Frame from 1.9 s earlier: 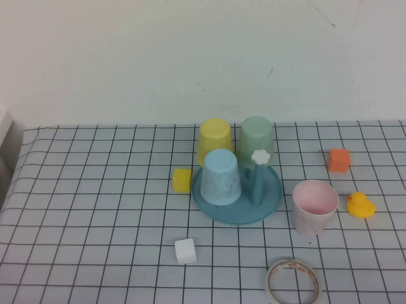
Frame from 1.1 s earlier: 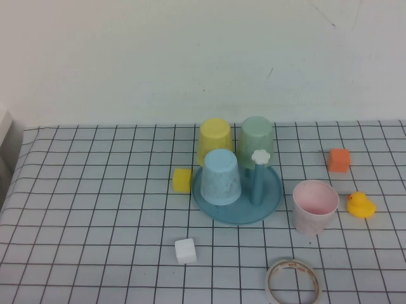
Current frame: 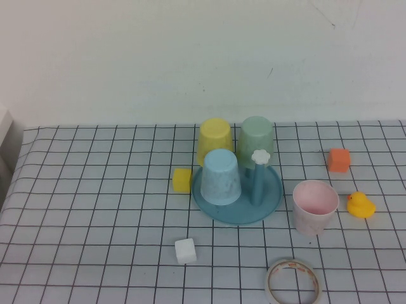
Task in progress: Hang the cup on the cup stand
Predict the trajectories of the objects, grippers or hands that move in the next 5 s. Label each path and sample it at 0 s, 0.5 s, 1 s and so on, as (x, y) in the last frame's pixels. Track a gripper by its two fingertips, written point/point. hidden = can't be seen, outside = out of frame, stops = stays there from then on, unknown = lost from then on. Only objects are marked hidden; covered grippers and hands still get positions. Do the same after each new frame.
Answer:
pink cup: (315, 207) (315, 207) (315, 207) (315, 207) (315, 207) (315, 207) (319, 206) (324, 184) (305, 110) (214, 115) (122, 120)
robot's left gripper: outside outside outside outside outside (0, 279)/(0, 279) outside outside outside outside outside
robot's right gripper: outside outside outside outside (360, 196)/(360, 196) (319, 191)/(328, 180) (317, 207)/(323, 200) (328, 185)/(328, 184) (322, 58)/(323, 57) outside (144, 57)/(144, 53)

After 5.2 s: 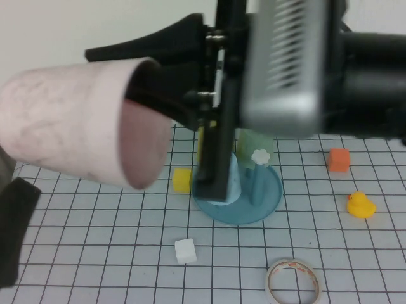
pink cup: (86, 122) (49, 164) (33, 206) (32, 205) (29, 199) (19, 182) (9, 165) (27, 137) (109, 90) (202, 72) (257, 106)
robot's left gripper: (30, 180)/outside (44, 191)/outside (33, 183)/outside (28, 181)/outside (21, 181)/outside (9, 175)/outside outside outside (107, 30)/(134, 47) (245, 20)/(271, 59) (251, 74)/(278, 87)
robot's right gripper: (90, 65)/(91, 61) (37, 115)/(37, 111) (14, 147)/(15, 143) (20, 143)/(20, 139) (23, 156)/(23, 153) (24, 185)/(28, 141) (56, 212)/(61, 159) (176, 189)/(189, 145) (302, 237)/(302, 237) outside outside

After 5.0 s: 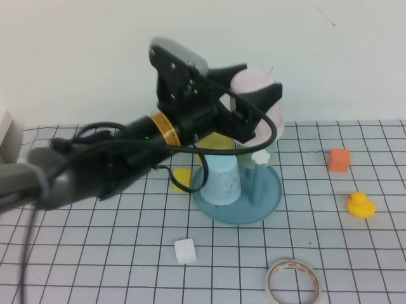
pink cup: (257, 106) (261, 130) (260, 138) (259, 139) (260, 150) (261, 173) (259, 171) stops
robot's left gripper: (251, 74)/(278, 87) (256, 99)/(280, 110) (259, 113)/(284, 124) (256, 111)/(282, 122) (257, 123)/(281, 132) (258, 118)/(284, 130) (187, 15)/(187, 16) outside outside (17, 249)/(17, 249) (41, 272)/(42, 273)
robot's right gripper: outside outside outside outside outside outside (405, 284)/(405, 284) (346, 286)/(346, 286) outside outside outside

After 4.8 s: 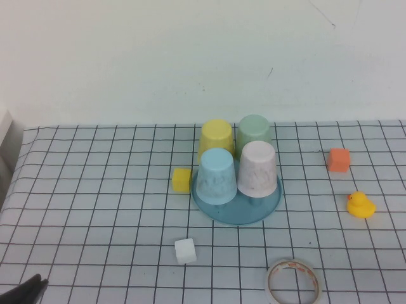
robot's left gripper: (42, 280)/(42, 280) (43, 278)/(43, 278) (33, 284)/(33, 284) outside outside stops

